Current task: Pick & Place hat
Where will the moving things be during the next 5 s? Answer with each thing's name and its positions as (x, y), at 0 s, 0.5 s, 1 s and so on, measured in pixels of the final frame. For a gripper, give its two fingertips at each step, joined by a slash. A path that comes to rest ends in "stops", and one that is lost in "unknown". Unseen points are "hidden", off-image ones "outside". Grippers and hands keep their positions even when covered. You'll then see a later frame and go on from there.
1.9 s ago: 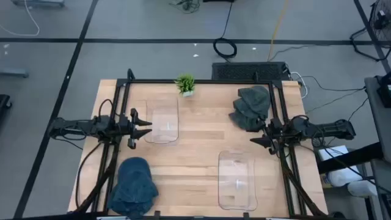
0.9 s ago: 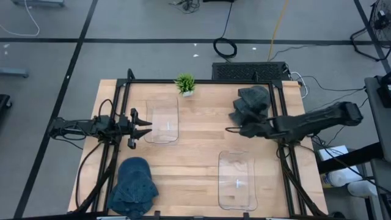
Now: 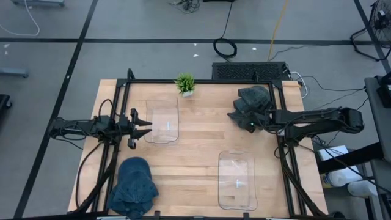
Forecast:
dark green cap: (254, 103) (254, 102) (249, 104) (245, 106) stops
dark green cap: (251, 108) (252, 108) (247, 109) (242, 111) stops
dark green cap: (248, 112) (250, 112) (244, 113) (238, 115) stops
robot's right gripper: (251, 114)/(256, 108) (254, 112)/(257, 108) (254, 107)/(254, 107) (255, 100)/(255, 100) (250, 108)/(251, 106) (250, 108)/(255, 102) (248, 110)/(253, 104) (242, 114)/(246, 107) (239, 114)/(243, 107) (243, 107)/(247, 101) (245, 105)/(246, 104)

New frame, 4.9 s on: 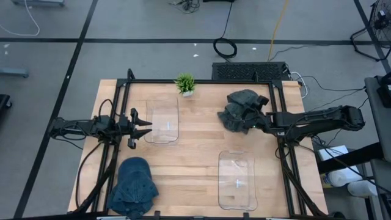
dark green cap: (243, 105) (243, 106) (242, 103) (224, 109) (215, 112) (206, 114) (204, 114) (204, 113) (203, 112) (201, 111) (191, 109)
robot's left gripper: (152, 125)/(152, 131) (152, 125)/(152, 131) (152, 124)/(151, 130) (146, 118)/(145, 125) (145, 118)/(144, 124) (159, 118)/(159, 124) (189, 117)/(190, 124) (194, 108)/(196, 119) (195, 101)/(199, 113) (195, 101)/(196, 105) (187, 96)/(187, 96)
robot's right gripper: (245, 105)/(246, 103) (249, 97)/(249, 97) (248, 87)/(248, 87) (230, 97)/(230, 97) (219, 105)/(219, 105) (207, 104)/(207, 104) (205, 103)/(205, 103) (205, 104)/(205, 104) (201, 108)/(201, 108) (202, 107)/(202, 107) (204, 113)/(209, 104)

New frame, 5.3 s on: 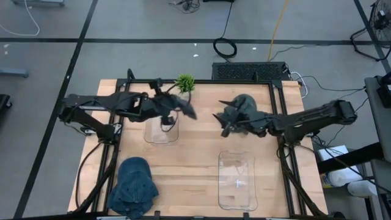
dark green cap: (180, 106) (170, 110) (163, 114) (164, 115) (164, 115) (164, 117) (164, 120) (162, 119) stops
robot's left gripper: (173, 95)/(173, 96) (158, 96)/(158, 96) (160, 103)/(160, 103) (161, 105)/(161, 105) (159, 109)/(159, 109) (160, 103)/(164, 110) (159, 102)/(164, 114) (156, 109)/(161, 120) (151, 112)/(155, 120) (146, 111)/(146, 112) (144, 109)/(144, 109)
robot's right gripper: (214, 113)/(220, 101) (228, 113)/(234, 103) stops

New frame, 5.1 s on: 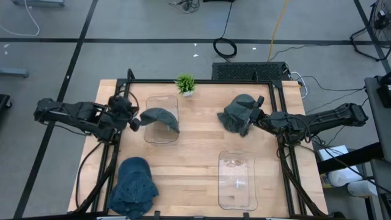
dark green cap: (159, 119) (162, 119) (165, 120) (164, 120) (167, 121) (169, 122) (170, 122) stops
robot's left gripper: (139, 109)/(139, 109) (152, 123)/(152, 123) (155, 133)/(155, 133) (148, 122)/(148, 122) (152, 125)/(152, 125) (154, 129)/(154, 129) (156, 130)/(156, 131) (161, 114)/(161, 114) (185, 111)/(185, 111) (181, 120)/(181, 121) (177, 123)/(177, 124)

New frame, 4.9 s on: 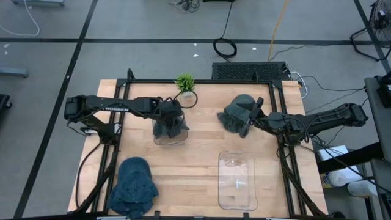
robot's left gripper: (177, 123)/(177, 123) (174, 125)/(174, 125) (172, 112)/(172, 112) (172, 123)/(172, 123) (173, 122)/(173, 122) (170, 117)/(170, 117) (173, 120)/(174, 120) (174, 111)/(174, 112) (163, 117)/(163, 118) (159, 116)/(160, 117) (156, 112)/(156, 113)
robot's right gripper: (231, 114)/(237, 104) (231, 114)/(237, 104) (231, 115)/(237, 105) (231, 115)/(237, 105) (231, 115)/(237, 105) (231, 115)/(237, 105) (231, 115)/(237, 105) (231, 115)/(237, 105) (231, 123)/(235, 112) stops

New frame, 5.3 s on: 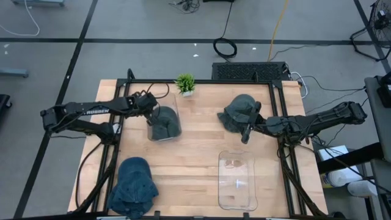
dark green cap: (240, 111) (240, 111) (240, 111) (240, 111) (240, 111) (240, 111) (240, 111) (240, 111) (238, 111) (235, 112) (232, 115)
robot's left gripper: (151, 107)/(152, 108) (162, 110)/(162, 111) (175, 126)/(175, 126) (176, 138)/(176, 139) (169, 141)/(169, 141) (171, 122)/(171, 123) (160, 106)/(160, 119) (164, 107)/(165, 121) (168, 108)/(169, 122) stops
robot's right gripper: (231, 122)/(235, 111) (231, 120)/(236, 110) (231, 120)/(236, 110) (231, 121)/(236, 110) (231, 121)/(236, 110) (236, 122)/(240, 112) (240, 127)/(244, 116) (243, 121)/(248, 112) (243, 117)/(245, 114) (235, 111)/(235, 111) (234, 109)/(234, 109)

